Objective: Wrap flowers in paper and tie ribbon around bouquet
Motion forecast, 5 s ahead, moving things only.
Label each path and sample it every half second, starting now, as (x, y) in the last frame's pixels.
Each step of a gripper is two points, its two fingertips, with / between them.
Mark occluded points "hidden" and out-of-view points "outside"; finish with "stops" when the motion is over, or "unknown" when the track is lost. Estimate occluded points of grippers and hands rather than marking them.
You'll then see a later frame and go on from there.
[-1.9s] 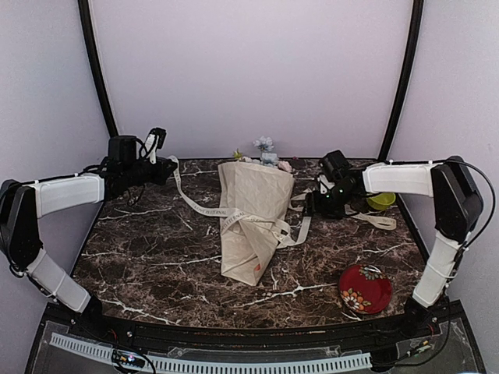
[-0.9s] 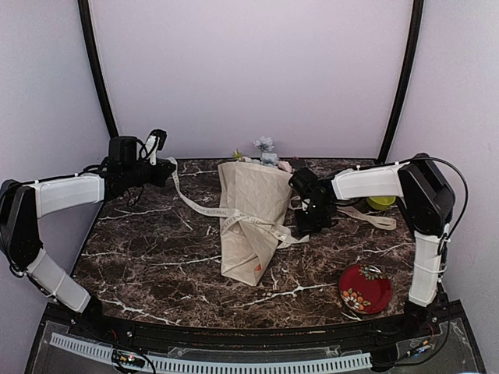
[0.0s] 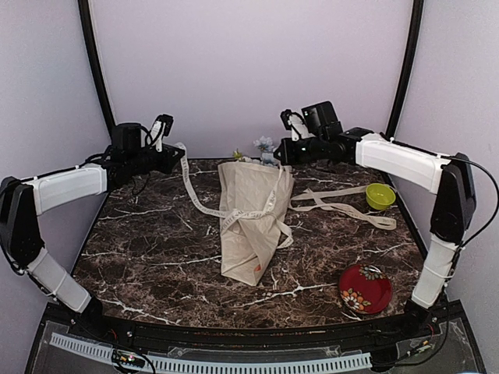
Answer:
paper-wrapped flower bouquet: (254, 209) (254, 209) (255, 204) (259, 187) (263, 195) stops
cream ribbon with lettering: (238, 205) (240, 194) (243, 188) (246, 201) (246, 216) (252, 218) (250, 196) (260, 191) (274, 195) (274, 187) (274, 187)
robot's left gripper: (184, 153)/(184, 153) (214, 128)/(215, 128) (234, 139)/(234, 140) (101, 208)/(101, 208) (101, 208)/(102, 208) (125, 183)/(126, 183) (185, 105)/(186, 105) (216, 81)/(217, 82) (236, 85)/(236, 86) (223, 58)/(224, 59) (219, 48)/(220, 49)
robot's right gripper: (275, 156)/(275, 156) (250, 125)/(251, 125) (249, 123)/(249, 123) (396, 212)/(396, 212) (403, 212)/(404, 213) (389, 192)/(389, 192) (322, 170)/(322, 170) (348, 185)/(371, 187) (292, 159)/(306, 154) (234, 199)/(246, 188) (242, 200)/(252, 184)

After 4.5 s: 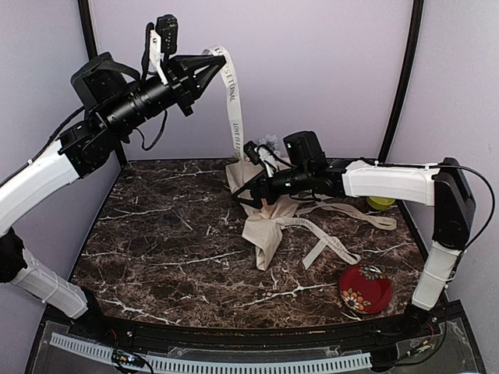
cream ribbon with lettering: (274, 187) (274, 187) (276, 188) (283, 204) (298, 239) stops
robot's left gripper: (223, 58)/(223, 59) (219, 46)/(219, 47) (227, 50)/(228, 51) (219, 133)/(219, 149) (224, 223)/(222, 250) (249, 190)/(257, 212) (261, 187)/(266, 199) (264, 196)/(264, 196) (262, 199)/(262, 200) stops
robot's right gripper: (233, 198)/(245, 187) (244, 200)/(254, 184) (242, 186)/(246, 176) (259, 176)/(260, 176) (263, 175)/(263, 175) (258, 183)/(258, 183) (258, 182)/(258, 182) (259, 184)/(259, 183) (306, 176)/(318, 173) (334, 242)/(354, 241) (344, 251)/(344, 251)

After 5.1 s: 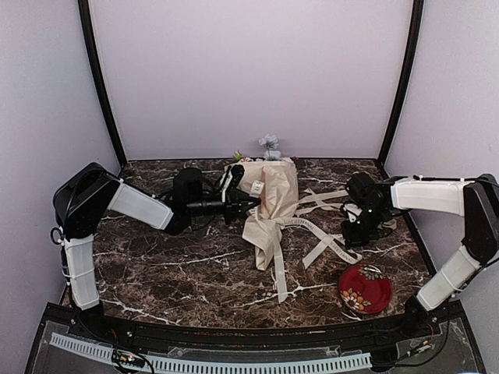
cream ribbon with lettering: (299, 242) (292, 221) (271, 216) (258, 217) (259, 220) (261, 225) (263, 231) (263, 235) (263, 235) (258, 236) (255, 234)
robot's left gripper: (260, 201)/(260, 202) (257, 200)/(257, 200) (260, 205)/(260, 206) (261, 210)/(261, 211) (260, 209)/(260, 210) (259, 214)/(260, 215) (259, 212)/(260, 213) (259, 212)/(259, 212) (260, 212)/(260, 213) (226, 185)/(234, 201) (202, 188)/(218, 194)
robot's right gripper: (347, 247)/(347, 247) (341, 161)/(341, 161) (232, 108)/(232, 108) (186, 127)/(197, 126) (182, 139)/(211, 132) (199, 179)/(228, 173) (221, 154)/(247, 150) (252, 193)/(266, 186) (253, 203)/(253, 203) (257, 199)/(257, 199) (258, 200)/(258, 200)

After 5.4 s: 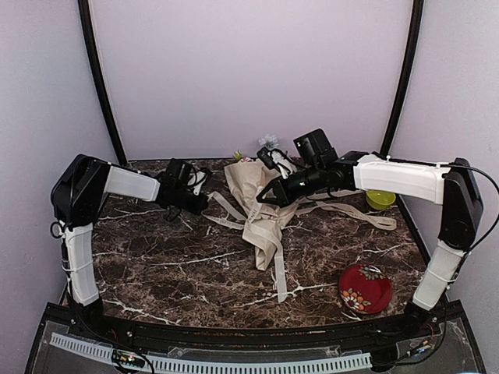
cream ribbon with lettering: (253, 233) (255, 226) (266, 230) (282, 245) (287, 253) (288, 253) (287, 253) (285, 252) stops
robot's left gripper: (207, 206)/(207, 206) (222, 169)/(223, 170) (275, 193)/(275, 195) (324, 263)/(324, 264) (328, 244)/(319, 279) (248, 164)/(257, 185) (253, 192)/(263, 208) (259, 196)/(259, 196) (259, 199)/(260, 200) (259, 200)/(259, 201) (256, 201)/(256, 202)
robot's right gripper: (258, 200)/(258, 200) (259, 199)/(259, 199) (262, 183)/(262, 183) (261, 185)/(261, 185) (263, 186)/(263, 186) (261, 188)/(261, 188) (254, 187)/(254, 187) (254, 189)/(263, 186) (269, 194)/(270, 194) (263, 213)/(264, 213) (262, 218)/(263, 217)

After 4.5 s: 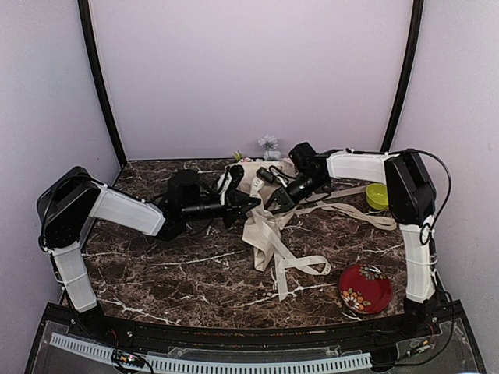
paper-wrapped flower bouquet: (264, 197) (264, 197) (264, 197) (265, 198) (268, 203) (272, 208) stops
robot's left gripper: (259, 201)/(259, 201) (256, 201)/(256, 202) (255, 204)/(255, 205) (254, 204)/(255, 205) (254, 204)/(254, 205) (253, 212)/(253, 213) (254, 214)/(254, 215) stops
robot's right gripper: (263, 214)/(264, 214) (263, 218)/(263, 217) (270, 204)/(273, 202) (264, 217)/(268, 214) (268, 214)/(268, 213) (272, 215)/(273, 214) (282, 217)/(288, 215) (288, 244)/(291, 243) (290, 245)/(297, 242) (297, 256)/(305, 253) (320, 264)/(337, 261)

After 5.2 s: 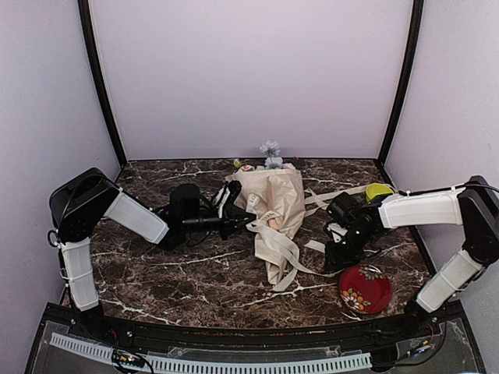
cream ribbon with lettering: (289, 250) (292, 249) (291, 247) (287, 235) (283, 224) (285, 237) stops
robot's right gripper: (326, 268)/(336, 267) (332, 246)/(352, 244) (333, 258)/(333, 258) (326, 141)/(326, 141) (305, 143)/(306, 143) (312, 205)/(326, 205) (276, 224)/(284, 219) (270, 233)/(275, 229) (288, 232)/(294, 229) (302, 249)/(315, 241) (298, 250)/(309, 242)

